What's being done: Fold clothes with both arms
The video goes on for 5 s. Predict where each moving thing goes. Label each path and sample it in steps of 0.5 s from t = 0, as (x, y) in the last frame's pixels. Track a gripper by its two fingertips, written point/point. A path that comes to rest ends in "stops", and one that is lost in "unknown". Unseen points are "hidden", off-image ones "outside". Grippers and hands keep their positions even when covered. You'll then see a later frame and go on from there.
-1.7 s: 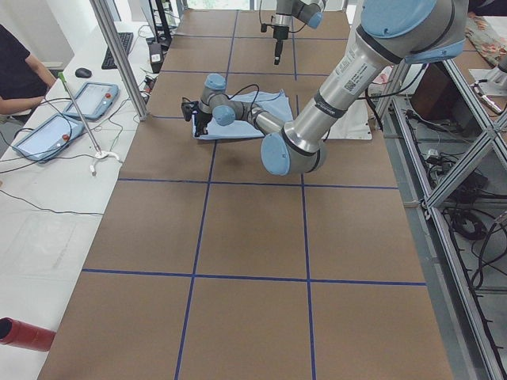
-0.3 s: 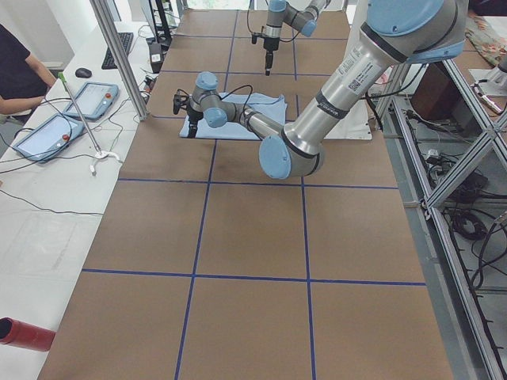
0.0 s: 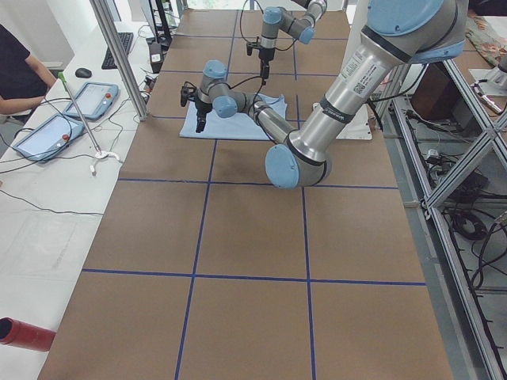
light blue cloth: (234, 117) (234, 117) (234, 117) (234, 117) (234, 117) (235, 116) (238, 112) stops
robot's left gripper: (198, 132)/(199, 117) (208, 130)/(209, 114) (211, 131)/(212, 115) (212, 131)/(213, 115) (212, 130)/(213, 115) (216, 129)/(217, 114) (218, 129)/(219, 113) (219, 129)/(220, 114) (220, 128)/(221, 113) (250, 125)/(246, 110) (290, 125)/(282, 112)
robot's right gripper: (264, 86)/(262, 78) (269, 99)/(264, 88) (273, 102)/(268, 91) (275, 104)/(270, 92) (274, 103)/(269, 92) (270, 99)/(266, 87) (269, 89)/(264, 78) (267, 85)/(262, 73) (259, 80)/(254, 69) (256, 76)/(251, 66) (257, 72)/(252, 63)

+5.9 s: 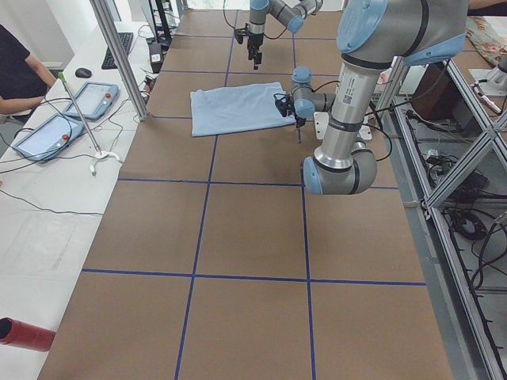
robot's left gripper: (298, 127)/(290, 116) (295, 127)/(288, 116) (294, 124)/(289, 118) (290, 120)/(290, 120) stops
robot's right gripper: (256, 70)/(251, 61) (256, 70)/(250, 61) (256, 70)/(250, 61) (256, 70)/(251, 61) (260, 74)/(258, 66) (270, 83)/(271, 74) (277, 92)/(282, 83) (281, 99)/(288, 91) stops

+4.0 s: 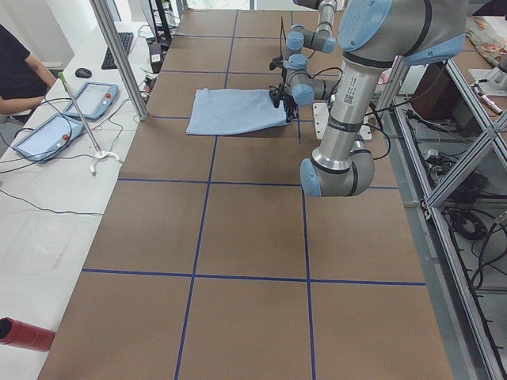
light blue cloth: (237, 112) (237, 112) (237, 112) (238, 112) (238, 112) (239, 111) (243, 113) (247, 115) (251, 117) (247, 118) (243, 118)
robot's left gripper: (288, 122)/(288, 122) (288, 122)/(288, 122) (288, 122)/(288, 121) (288, 121)/(288, 121) (288, 121)/(288, 121) (289, 118)/(289, 118) (300, 114)/(300, 113) (311, 115)/(310, 114) (290, 116)/(290, 115) (260, 119)/(259, 118) (238, 124)/(238, 123)
robot's right gripper: (281, 100)/(289, 91) (282, 101)/(290, 92) (283, 101)/(289, 95) (285, 99)/(286, 98) (281, 98)/(282, 98) (281, 96)/(282, 95) (294, 89)/(294, 88) (299, 88)/(299, 88) (277, 86)/(277, 86) (251, 89)/(252, 89) (239, 91)/(240, 91)

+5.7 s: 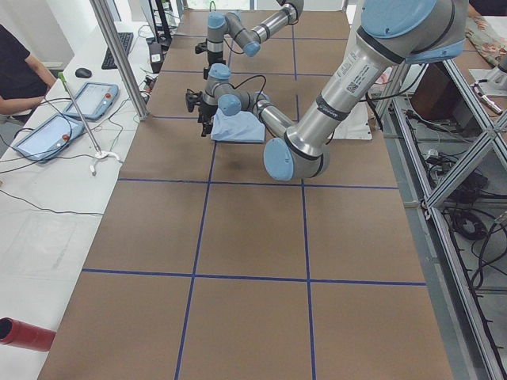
robot's left gripper: (203, 136)/(200, 124) (200, 137)/(198, 122) (208, 137)/(207, 121) (212, 136)/(211, 121) (212, 138)/(212, 122) (212, 135)/(212, 120) (215, 132)/(214, 116) (206, 139)/(210, 123) (177, 187)/(189, 169) (183, 246)/(200, 225) (202, 272)/(218, 248)
robot's right gripper: (211, 87)/(220, 82) (211, 83)/(219, 77) (220, 93)/(226, 85) (228, 100)/(231, 89) (230, 101)/(232, 89) (223, 94)/(224, 81) (214, 80)/(214, 68) (211, 48)/(211, 39) (225, 22)/(223, 16) (245, 10)/(243, 6) (255, 10)/(253, 5)

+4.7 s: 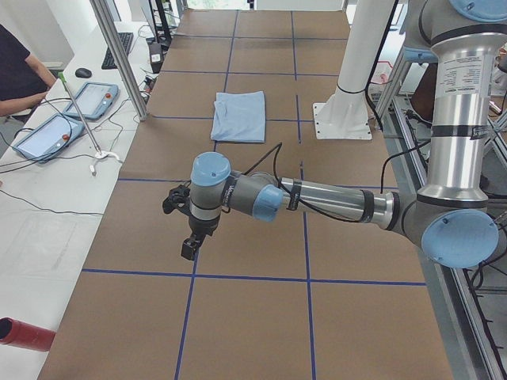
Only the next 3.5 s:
robot's left gripper: (192, 258)/(208, 236) (208, 281)/(222, 256) (215, 283)/(227, 258) (214, 281)/(226, 255) (211, 281)/(224, 255) (211, 281)/(224, 255) (216, 282)/(224, 254) (219, 277)/(224, 249)

